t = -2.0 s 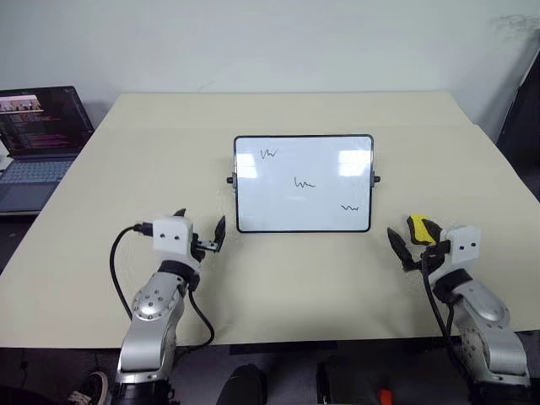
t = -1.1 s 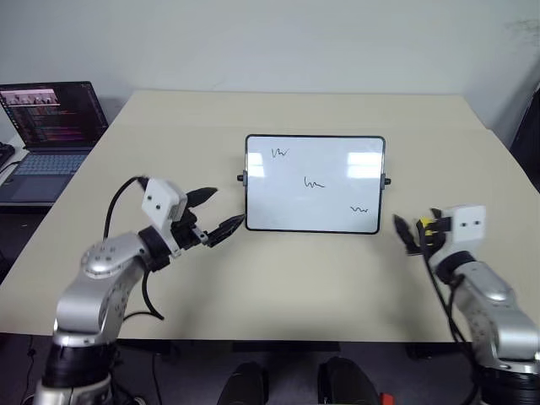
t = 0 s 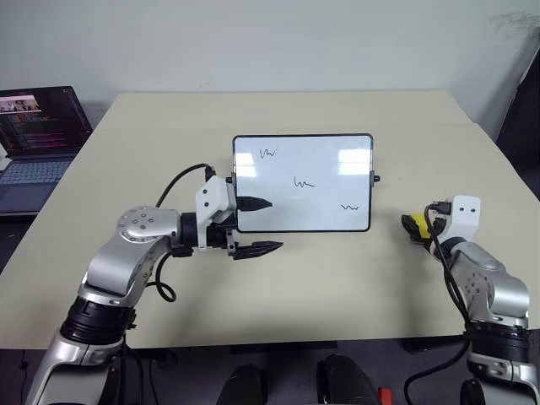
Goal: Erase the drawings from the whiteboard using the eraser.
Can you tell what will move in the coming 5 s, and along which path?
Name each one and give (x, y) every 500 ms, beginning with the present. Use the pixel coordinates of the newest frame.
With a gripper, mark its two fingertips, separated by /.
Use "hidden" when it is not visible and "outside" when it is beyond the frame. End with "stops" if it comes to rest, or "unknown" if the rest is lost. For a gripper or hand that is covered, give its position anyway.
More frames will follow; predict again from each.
yellow eraser: (420, 229) (423, 229) (413, 213) (302, 154) (264, 150) hidden hidden (279, 156) (281, 162) hidden (310, 196)
left gripper: (273, 204)/(283, 244) (269, 206)/(280, 245) (239, 194)/(259, 226) (208, 162)/(237, 185) (200, 165)/(229, 185) (202, 165)/(230, 186) (208, 167)/(238, 188) (211, 167)/(240, 188) (212, 166)/(242, 187) (215, 169)/(244, 191) (220, 184)/(247, 206)
right gripper: (402, 215)/(435, 217) (413, 216)/(431, 215) (399, 205)/(417, 201) (286, 149)/(300, 138) (254, 150)/(267, 138) (236, 160)/(247, 148) (252, 154)/(265, 142) (269, 158)/(281, 145) (268, 161)/(281, 149) (268, 160)/(281, 147) (289, 196)/(298, 181)

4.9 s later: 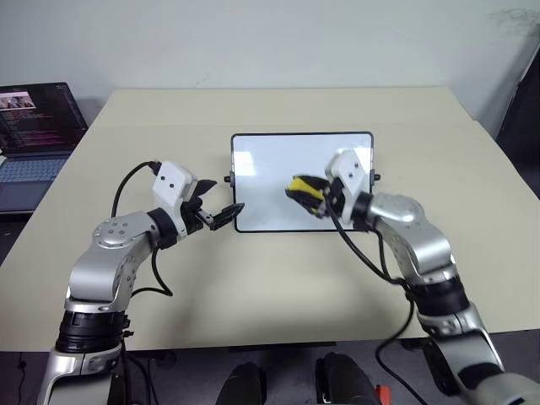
yellow eraser: (306, 191) (325, 217) (319, 159) (289, 190) (313, 167) (299, 189) (296, 188) (344, 234) (364, 219) (358, 191) (348, 178)
left gripper: (217, 182)/(245, 203) (230, 189)/(256, 214) (235, 186)/(259, 213) (235, 187)/(259, 213) (235, 189)/(258, 215) (235, 191)/(260, 216) (237, 195)/(261, 220) (256, 213)/(274, 245) (274, 210)/(288, 246) (278, 211)/(290, 247) (270, 212)/(283, 246)
right gripper: (285, 191)/(294, 175) (306, 217)/(314, 202) (304, 154)/(316, 143) (275, 188)/(283, 176) (298, 162)/(309, 151) (284, 185)/(294, 174) (278, 183)/(288, 171) (323, 231)/(334, 219) (346, 213)/(359, 202) (344, 184)/(357, 176) (335, 172)/(348, 164)

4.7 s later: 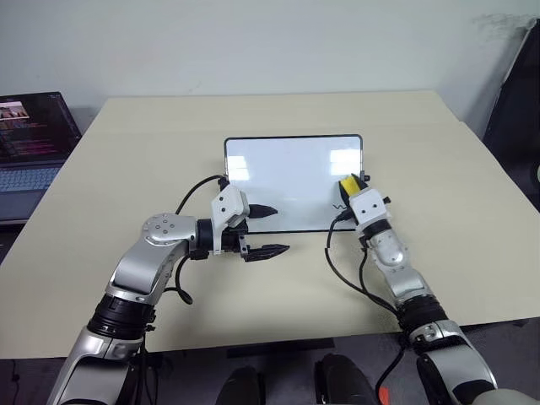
yellow eraser: (352, 187) (346, 172) (342, 166) (342, 197) (341, 210) (340, 203) (343, 202) (356, 212) (371, 218) (363, 212) (354, 216)
left gripper: (278, 212)/(290, 247) (264, 213)/(279, 245) (254, 213)/(271, 243) (258, 212)/(274, 242) (261, 212)/(277, 243) (261, 215)/(276, 246) (261, 216)/(276, 246) (261, 216)/(277, 246) (262, 215)/(278, 246) (266, 213)/(282, 245) (271, 210)/(286, 244)
right gripper: (338, 181)/(352, 174) (332, 165)/(346, 157) (328, 159)/(342, 150) (329, 191)/(341, 183) (329, 206)/(340, 197) (327, 200)/(339, 191) (330, 201)/(342, 191) (344, 210)/(356, 199) (360, 214)/(373, 204) (351, 209)/(363, 199) (340, 212)/(352, 202)

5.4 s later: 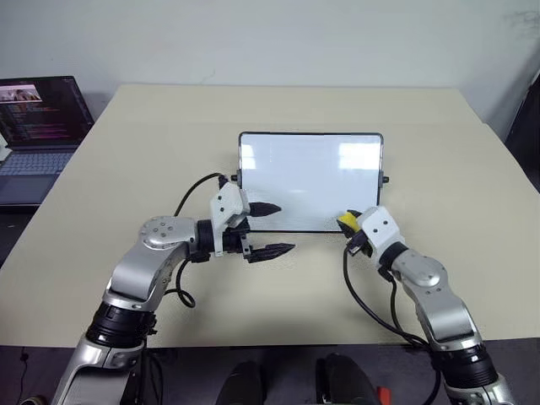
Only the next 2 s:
yellow eraser: (351, 223) (382, 227) (413, 232) (419, 234) (420, 235)
left gripper: (282, 208)/(295, 246) (303, 214)/(313, 255) (325, 220)/(330, 265) (288, 201)/(306, 236) (209, 198)/(243, 212)
right gripper: (336, 219)/(348, 210) (367, 221)/(381, 212) (398, 222)/(414, 215) (394, 196)/(428, 187) (368, 230)/(404, 219)

